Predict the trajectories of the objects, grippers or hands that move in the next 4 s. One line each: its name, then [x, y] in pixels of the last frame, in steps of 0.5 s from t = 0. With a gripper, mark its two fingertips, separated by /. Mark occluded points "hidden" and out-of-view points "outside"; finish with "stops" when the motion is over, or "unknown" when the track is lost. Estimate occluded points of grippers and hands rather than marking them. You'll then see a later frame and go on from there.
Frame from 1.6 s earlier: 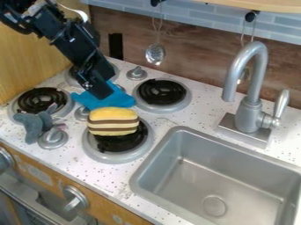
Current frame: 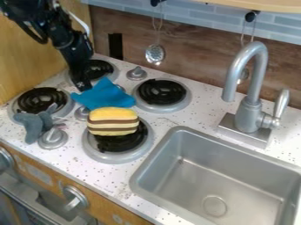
blue cloth: [103, 97] [103, 97] [103, 97] [103, 97] [100, 94] [95, 91] [89, 88] [87, 88] [85, 87]
robot gripper: [85, 91]/[88, 87] [92, 97]/[97, 91] [93, 96]/[97, 91] [100, 104]/[105, 99] [97, 101]/[102, 97] [93, 97]/[97, 93] [87, 93]/[91, 89] [85, 91]/[89, 88] [82, 90]/[86, 87]

